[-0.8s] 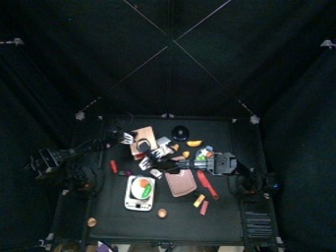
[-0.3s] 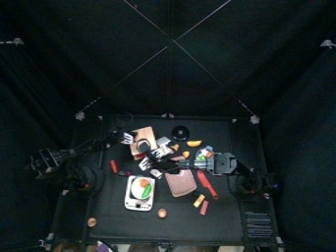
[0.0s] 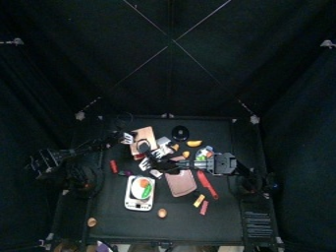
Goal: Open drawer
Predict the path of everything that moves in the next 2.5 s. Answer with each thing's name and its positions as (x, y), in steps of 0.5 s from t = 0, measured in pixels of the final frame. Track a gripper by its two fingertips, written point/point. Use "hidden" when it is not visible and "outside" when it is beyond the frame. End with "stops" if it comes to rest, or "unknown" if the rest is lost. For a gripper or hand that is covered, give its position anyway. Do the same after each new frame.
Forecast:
wooden drawer with red front: (144, 150) (144, 152) (145, 156) (145, 159) stops
right gripper: (144, 159)/(148, 156) (144, 161)/(148, 158) (144, 165)/(148, 162) (144, 168)/(149, 165) (145, 170)/(149, 167) (145, 172)/(149, 168)

